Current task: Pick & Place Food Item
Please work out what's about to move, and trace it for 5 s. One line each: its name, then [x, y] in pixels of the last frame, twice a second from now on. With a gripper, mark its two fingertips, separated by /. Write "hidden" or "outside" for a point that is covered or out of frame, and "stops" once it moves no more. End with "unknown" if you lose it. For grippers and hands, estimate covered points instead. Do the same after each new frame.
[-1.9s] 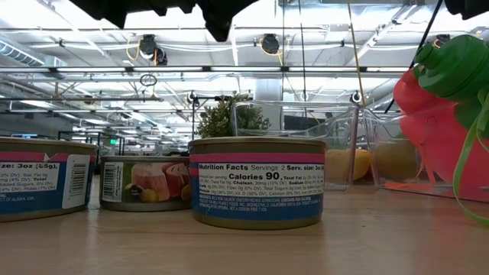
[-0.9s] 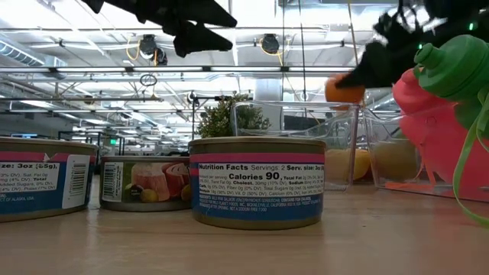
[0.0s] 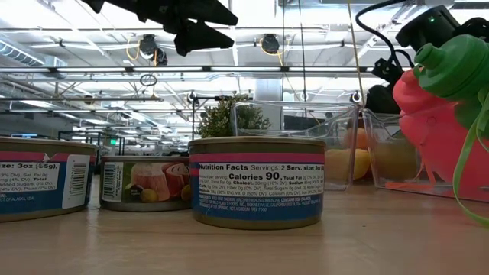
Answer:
green-label tuna can: [149, 183] [149, 183] [149, 183] [163, 180] [162, 177] [145, 175] [157, 177] [152, 166] [155, 171] [157, 175] [157, 175]
robot's left gripper: [234, 41]/[236, 20] [216, 59]/[211, 30] [171, 146]/[157, 133] [167, 168]/[171, 167] [142, 171]/[149, 174] [120, 174]/[124, 176] [124, 180]/[124, 180] [150, 155]/[150, 155] [170, 102]/[170, 102] [148, 120]/[152, 117] [134, 155]/[145, 156]
robot's right gripper: [352, 116]/[364, 117] [347, 84]/[351, 90] [353, 24]/[350, 33] [356, 16]/[354, 24] stops

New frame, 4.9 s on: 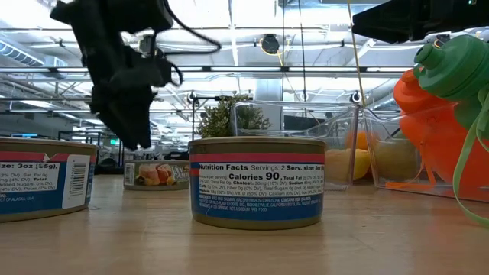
green-label tuna can: [157, 175] [154, 174] [150, 174] [147, 175] [153, 169] [173, 156] [183, 157] [186, 157] stops
robot's left gripper: [137, 149]/[148, 147] [125, 159]/[135, 165] [112, 164]/[120, 167] [127, 166]/[125, 161] [138, 169]/[140, 165] [129, 186]/[133, 184] [152, 164]/[157, 156] [172, 107]/[167, 87] [201, 88]/[185, 97] [197, 103]/[170, 117] [206, 132]/[178, 150]

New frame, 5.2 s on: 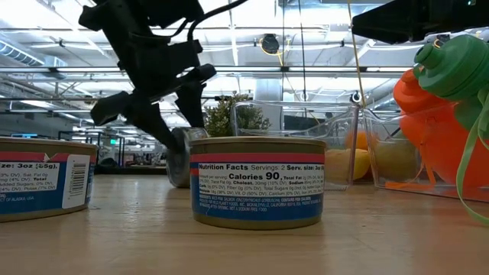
green-label tuna can: [189, 157] [204, 94] [254, 0] hidden hidden hidden [293, 128] [284, 130] [280, 132] hidden hidden
robot's left gripper: [204, 137]/[179, 152] [206, 77]/[198, 87] outside outside outside outside [238, 35]/[237, 28] [231, 56]/[234, 50] stops
robot's right gripper: [356, 21]/[353, 28] [353, 17]/[352, 31] outside/[316, 22] outside/[295, 8] outside [286, 16]/[282, 33] [296, 89]/[300, 99] [286, 109]/[291, 119] [287, 98]/[291, 114] [286, 97]/[291, 103] [295, 110]/[296, 113]

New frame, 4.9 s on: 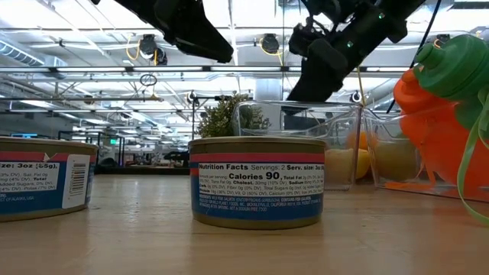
clear plastic bin: [296, 145] [298, 145] [300, 145] [307, 144] [314, 142] [319, 141] [319, 141] [319, 141] [308, 143] [296, 145] [285, 147]
clear plastic bin: [437, 153] [437, 153] [437, 153] [439, 152] [441, 152] [444, 151] [446, 151] stops
green plastic bottle: [470, 86] [470, 86] [470, 86] [473, 83] [475, 81] [478, 78] [483, 73] [487, 69] stops
red-orange plastic bottle: [449, 134] [449, 134] [449, 134] [452, 133] [454, 131] [457, 130] [462, 129] [467, 128] stops
robot's right gripper: [293, 103]/[295, 108] [298, 127]/[298, 125] [298, 129]/[298, 128] [303, 131]/[303, 131] [306, 127]/[306, 127] [323, 115]/[323, 115] [327, 116]/[325, 116] [317, 88]/[308, 89] [328, 116]/[327, 116] [329, 148]/[329, 148] [296, 136]/[295, 136]

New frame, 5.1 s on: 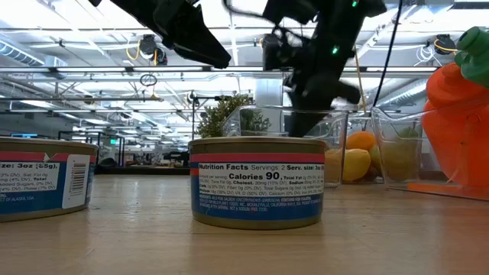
blue and pink salmon can: [28, 180] [28, 180] [28, 180] [28, 180] [28, 180] [28, 180] [28, 180] [29, 179] [30, 178] [31, 177] [47, 175]
clear plastic bin: [285, 147] [295, 145] [306, 144] [305, 144] [304, 144] [301, 145] stops
clear plastic bin: [448, 150] [448, 150] [448, 150] [446, 150] [439, 151] [434, 151] [429, 152] stops
green plastic bottle: [487, 69] [487, 69] [487, 69] [486, 70] [479, 74] [470, 84] [460, 94] stops
red-orange plastic bottle: [467, 128] [467, 128] [467, 128] [464, 128] [450, 129] [437, 130] [423, 131] stops
robot's left gripper: [229, 63]/[230, 58] [228, 64]/[230, 59] [228, 64]/[229, 59] [227, 65]/[229, 60] [227, 65]/[229, 60] [222, 72]/[225, 65] [162, 114]/[160, 98] [86, 92]/[58, 59] [49, 171]/[16, 172] [81, 152]/[43, 151] [102, 150]/[78, 157]
robot's right gripper: [301, 133]/[301, 133] [347, 115]/[347, 115] [349, 77]/[349, 77] [400, 108]/[400, 108] [363, 118]/[363, 118] [349, 111]/[349, 111] [352, 11]/[343, 21] outside outside outside outside

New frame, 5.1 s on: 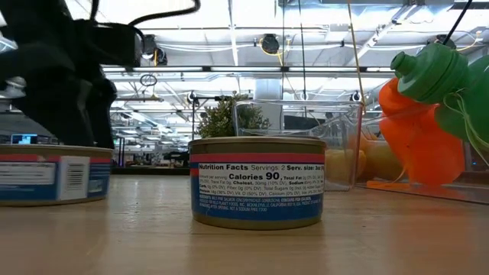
blue and pink salmon can: [50, 175] [86, 174] [114, 173] [142, 171] [147, 170] [119, 170] [107, 171] [96, 171] [86, 171] [86, 171] [105, 154]
robot's left gripper: [102, 154]/[81, 164] [107, 176]/[94, 181] [128, 165]/[118, 163] [136, 184]/[132, 176] [143, 180]/[150, 175] [100, 156]/[108, 162] [95, 172]/[101, 162] [98, 170]/[94, 159] [78, 179]/[77, 183] [108, 158]/[101, 149] [115, 166]/[113, 165]

